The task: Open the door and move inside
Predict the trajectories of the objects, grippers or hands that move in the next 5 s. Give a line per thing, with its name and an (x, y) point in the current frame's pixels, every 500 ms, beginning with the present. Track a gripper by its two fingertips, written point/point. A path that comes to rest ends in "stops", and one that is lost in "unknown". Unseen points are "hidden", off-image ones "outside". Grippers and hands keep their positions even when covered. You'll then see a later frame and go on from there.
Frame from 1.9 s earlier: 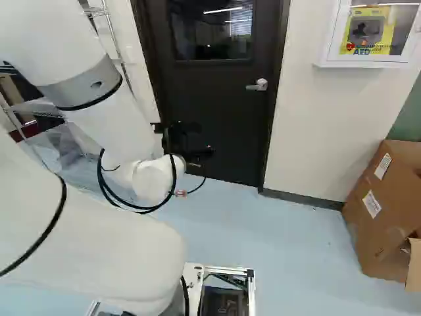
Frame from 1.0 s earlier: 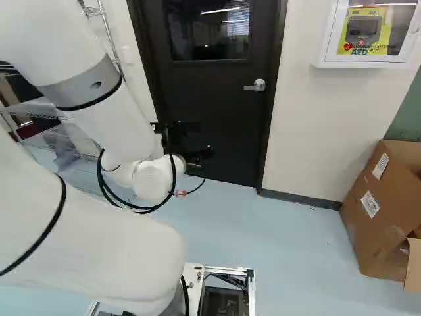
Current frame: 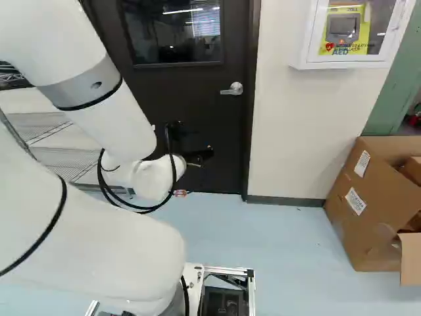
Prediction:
dark door with window and lever handle: (179, 90) (162, 94) (154, 98) stops
black robot gripper: (191, 149)/(210, 151) (191, 149)/(210, 151) (192, 148)/(211, 150) (193, 145)/(211, 146) (194, 141)/(211, 143) (195, 136)/(212, 137) (196, 125)/(212, 126) (197, 115)/(213, 117) (198, 106)/(214, 107) (199, 97)/(215, 97) (200, 88)/(215, 88)

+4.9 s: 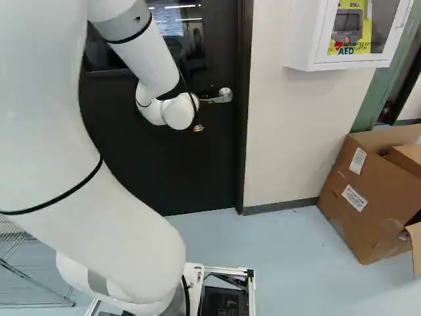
black robot gripper: (200, 89)/(215, 90) (202, 83)/(216, 84) (203, 81)/(218, 81) (205, 82)/(219, 82) (205, 88)/(219, 88) (205, 95)/(219, 95) (204, 101)/(218, 101) (204, 106)/(217, 106) (204, 110)/(217, 110) stops

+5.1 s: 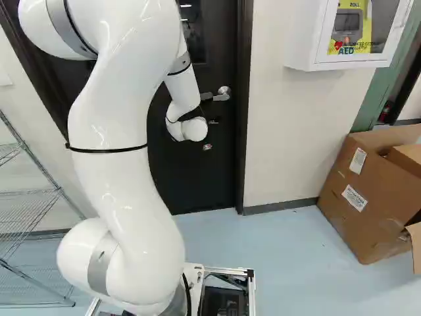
dark door with window and lever handle: (153, 99) (153, 99) (153, 99) (153, 99) (151, 98) (149, 97) (148, 96) (146, 94) stops

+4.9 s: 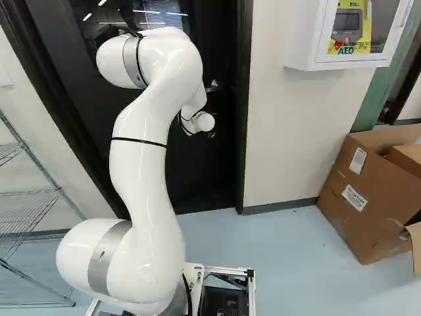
dark door with window and lever handle: (145, 93) (145, 93) (145, 93) (145, 93) (145, 93) (145, 93) (145, 93) (145, 93) (144, 94) (140, 96) (133, 101)
black robot gripper: (207, 108)/(218, 108) (206, 110)/(218, 110) (204, 113)/(217, 113) (201, 116)/(215, 116) (198, 122)/(213, 122) (195, 128)/(210, 128) (192, 134)/(208, 135) (189, 139)/(207, 140) stops

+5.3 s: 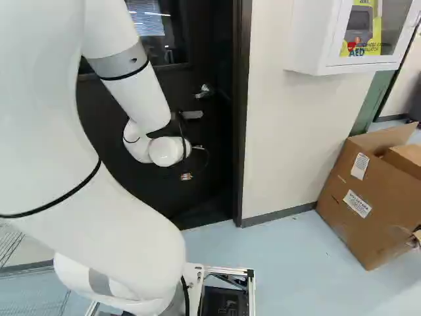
dark door with window and lever handle: (127, 104) (111, 111) (107, 115) (103, 120) (100, 124) stops
black robot gripper: (189, 139)/(207, 140) (189, 139)/(207, 140) (189, 139)/(206, 140) (189, 139)/(206, 140) (189, 139)/(206, 139) (188, 138)/(205, 139) (187, 137)/(204, 138) (183, 136)/(200, 136) (179, 134)/(195, 135) (173, 133)/(189, 133) (168, 131)/(184, 132)

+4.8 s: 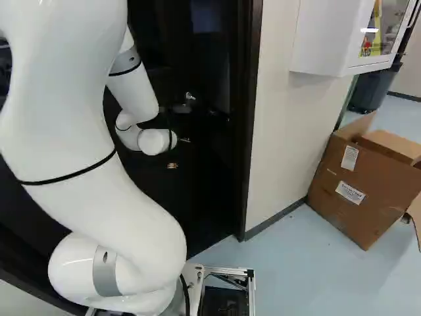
dark door with window and lever handle: (101, 124) (99, 124) (96, 123) (93, 122) (90, 122) (86, 121) (82, 121) (77, 120) (73, 120) (68, 120) (62, 121)
black robot gripper: (170, 132)/(186, 132) (165, 131)/(180, 132) (159, 130)/(174, 131) (152, 130)/(167, 130) (145, 129)/(160, 130) (138, 129)/(152, 130) (130, 129)/(145, 129) (123, 129)/(137, 129) (115, 129)/(130, 129) (108, 129)/(122, 129) (101, 130)/(115, 130)

